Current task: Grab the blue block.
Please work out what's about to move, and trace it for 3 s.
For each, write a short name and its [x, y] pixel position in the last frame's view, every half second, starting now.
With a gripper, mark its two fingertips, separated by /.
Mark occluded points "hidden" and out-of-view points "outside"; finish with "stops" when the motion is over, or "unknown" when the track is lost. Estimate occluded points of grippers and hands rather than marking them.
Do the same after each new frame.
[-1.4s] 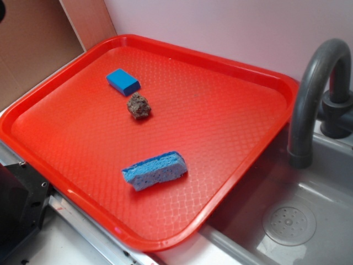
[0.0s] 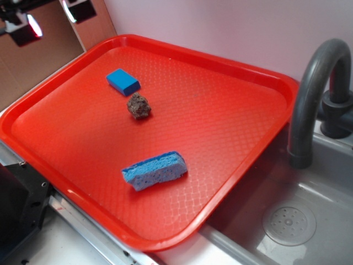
blue block: [123, 82] [123, 82] [123, 82] [128, 82] [112, 60] [91, 33] [71, 6]
robot's right gripper: [49, 38]/[91, 19] [79, 62]/[113, 43] [100, 78]/[131, 59] [119, 83]/[149, 66] [124, 92]/[148, 79] [100, 71]/[127, 61] [83, 8]/outside

